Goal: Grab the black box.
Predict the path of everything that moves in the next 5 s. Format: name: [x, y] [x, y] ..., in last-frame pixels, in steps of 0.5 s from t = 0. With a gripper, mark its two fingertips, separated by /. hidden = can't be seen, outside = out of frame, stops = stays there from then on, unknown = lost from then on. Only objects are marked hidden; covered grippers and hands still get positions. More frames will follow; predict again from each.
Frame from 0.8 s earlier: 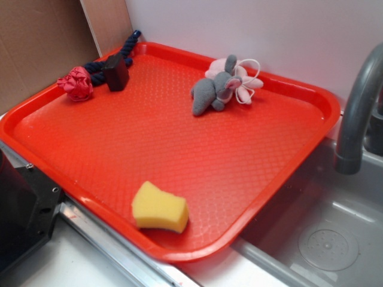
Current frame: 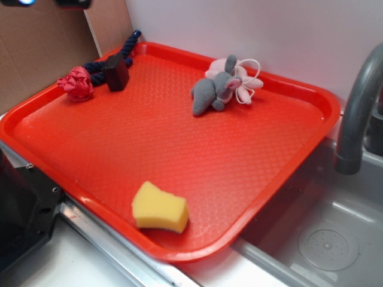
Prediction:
black box: [116, 73] [116, 73] [116, 73] [116, 73] [117, 72] [122, 68] [125, 65] stops
crumpled red paper ball: [77, 84] [77, 84] [77, 84] [76, 84] [75, 84] [80, 84] [84, 83] [87, 82] stops
robot's right gripper: [31, 8]/[76, 12] [60, 24]/[104, 20] [69, 34]/[112, 31] [82, 65]/[121, 63] [81, 77]/[119, 75] [90, 82]/[126, 79] [98, 84]/[135, 82] [98, 67]/[136, 62] [100, 51]/[138, 43] [117, 60]/[153, 56] [118, 68]/[153, 65]

